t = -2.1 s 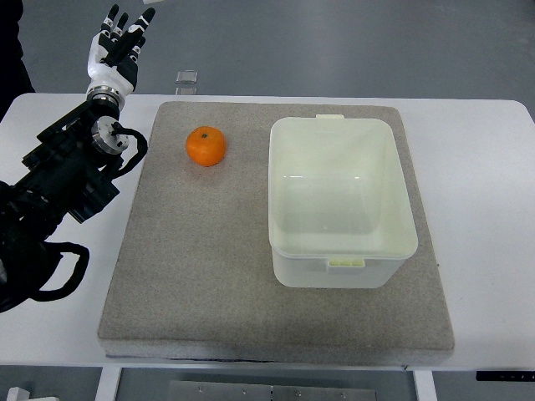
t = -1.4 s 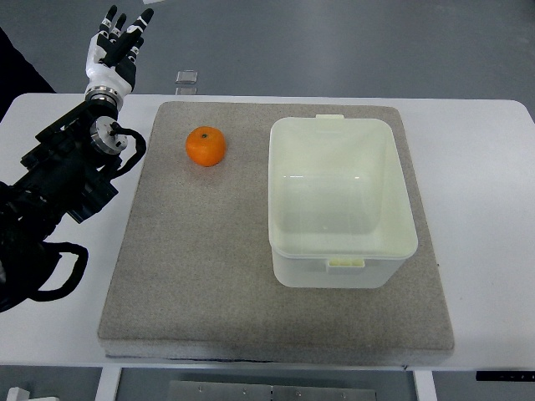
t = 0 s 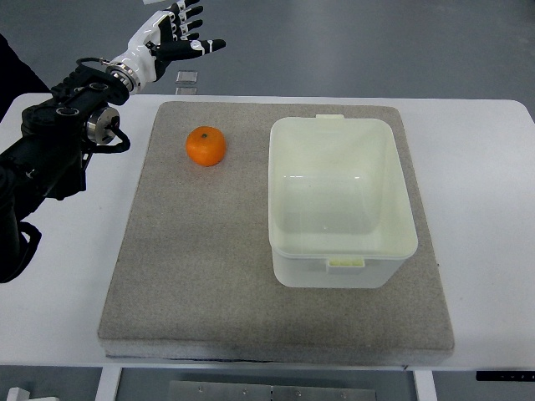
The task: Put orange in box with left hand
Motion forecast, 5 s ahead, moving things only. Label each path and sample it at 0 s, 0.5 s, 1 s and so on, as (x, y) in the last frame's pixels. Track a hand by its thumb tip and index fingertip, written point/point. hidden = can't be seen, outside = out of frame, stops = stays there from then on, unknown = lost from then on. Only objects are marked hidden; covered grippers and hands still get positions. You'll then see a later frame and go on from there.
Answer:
orange: (206, 146) (206, 146) (206, 146) (206, 146) (206, 146) (206, 146) (206, 146) (204, 149) (202, 152) (206, 145) (219, 118)
left robot hand: (224, 43)/(199, 0) (222, 91)/(228, 30) (217, 157)/(256, 116) (207, 161)/(249, 123) (198, 164)/(241, 129) (189, 166)/(234, 134) (181, 167)/(228, 136) (184, 169)/(225, 141) (188, 170)/(223, 146) (193, 164)/(227, 140) (208, 140)/(242, 112)

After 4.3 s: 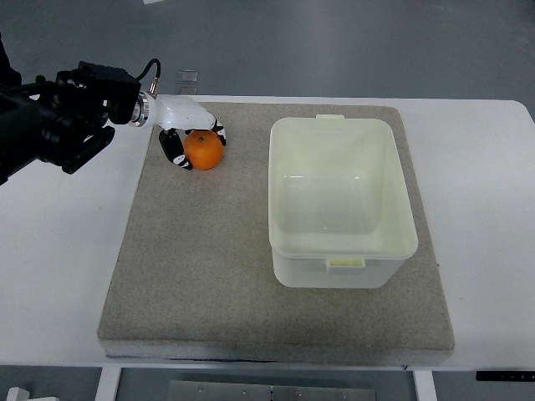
orange: (203, 150) (212, 133) (240, 92) (300, 78) (345, 99) (363, 140) (364, 179) (364, 219) (362, 225) stops
left robot hand: (191, 168)/(225, 145) (201, 153)/(234, 126) (228, 115)/(263, 84) (286, 102)/(326, 71) (328, 124)/(375, 95) (343, 153)/(399, 125) (343, 170)/(409, 142) (344, 184)/(421, 154) (330, 131)/(401, 90) (260, 101)/(304, 55) (226, 97)/(247, 53)

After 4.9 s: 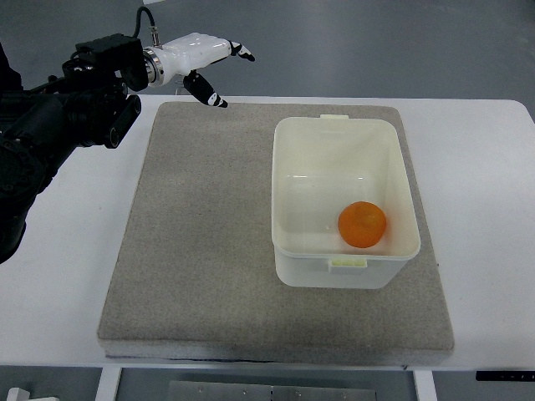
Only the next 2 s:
left robot hand: (226, 106)/(253, 60) (223, 32)/(203, 1) (174, 18)/(143, 0) (158, 22)/(135, 8) (155, 24)/(131, 15)

